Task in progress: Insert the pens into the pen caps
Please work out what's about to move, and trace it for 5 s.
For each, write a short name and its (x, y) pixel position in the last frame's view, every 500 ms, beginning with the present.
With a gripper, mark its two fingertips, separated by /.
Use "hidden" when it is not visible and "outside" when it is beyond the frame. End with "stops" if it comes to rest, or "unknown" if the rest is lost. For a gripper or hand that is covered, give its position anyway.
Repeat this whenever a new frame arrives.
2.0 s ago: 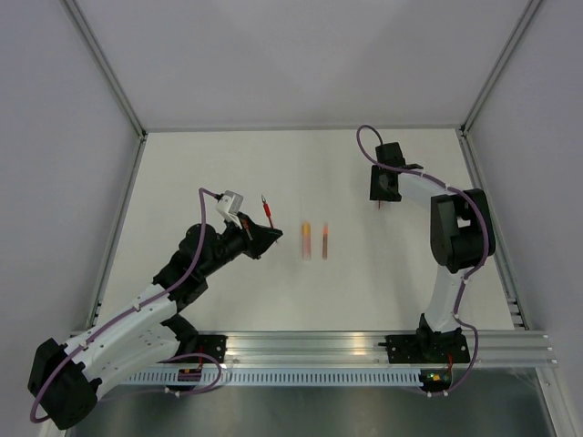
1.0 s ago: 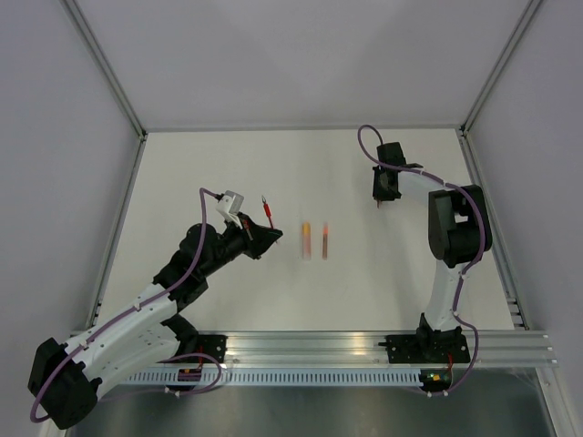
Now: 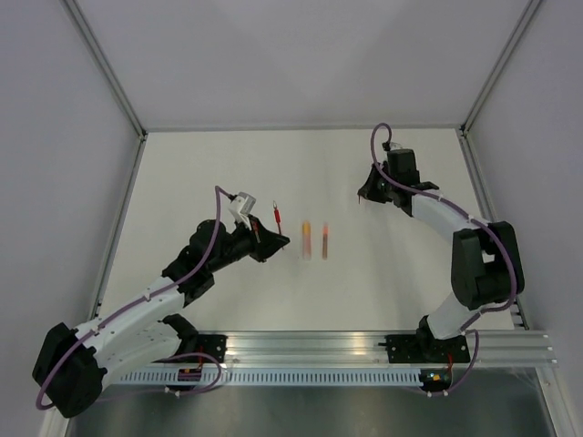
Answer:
red pen: (279, 226) (296, 239) (296, 238) (295, 238) (294, 238) (292, 243) stops
red pen cap: (359, 196) (307, 180) (291, 201) (291, 207) (291, 214) (290, 223) (289, 226) (287, 226) (285, 220) (285, 221) (287, 225)
robot's left gripper: (288, 238)/(288, 238) (304, 255)/(304, 255) (304, 253)/(304, 253) (303, 252)/(303, 252) (303, 252)/(303, 252) (299, 257)/(299, 257) (298, 259)/(298, 259) (298, 259)/(298, 259) (298, 254)/(298, 254) (298, 255)/(298, 255) (297, 259)/(297, 259)
robot's right gripper: (361, 193)/(363, 193) (309, 173)/(310, 172) (292, 196)/(293, 195) (293, 202)/(294, 201) (291, 210)/(292, 209) (289, 219)/(290, 218) (288, 223)/(289, 222) (286, 222)/(289, 219) (277, 215)/(289, 206) (279, 214)/(279, 214) (280, 220)/(280, 220)

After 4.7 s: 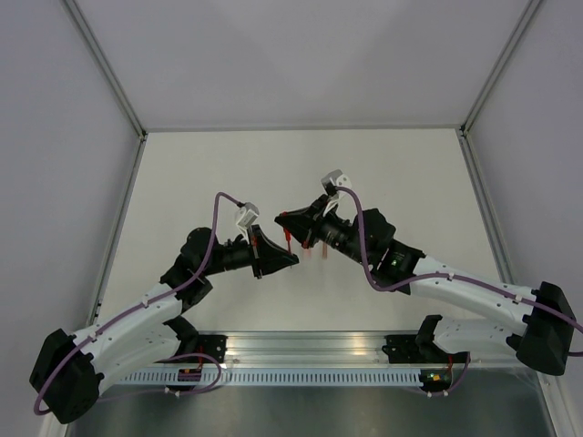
red pen: (289, 244) (289, 248) (290, 247) (285, 251) (281, 255) (272, 235) (271, 229) (272, 237) (274, 242) (287, 245) (291, 243)
red pen cap: (285, 223) (288, 227) (289, 226) (285, 230) (281, 233) (268, 214) (267, 209) (270, 219) (273, 226) (284, 230) (288, 230)
robot's left gripper: (298, 257)/(298, 257) (296, 259)/(296, 259) (296, 258)/(296, 258) (291, 258)/(291, 258) (287, 260)/(287, 260) (280, 240)/(280, 240) (278, 237)/(278, 237) (282, 241)/(282, 241) (277, 250)/(277, 250) (275, 249)/(284, 248) (265, 226)/(289, 224)
robot's right gripper: (279, 217)/(279, 217) (281, 220)/(281, 220) (282, 220)/(282, 220) (277, 221)/(277, 221) (273, 229)/(273, 229) (267, 220)/(274, 215) (277, 223)/(291, 214) (315, 231)/(331, 223) (320, 235)/(336, 227) (321, 235)/(337, 226) (313, 239)/(334, 228)

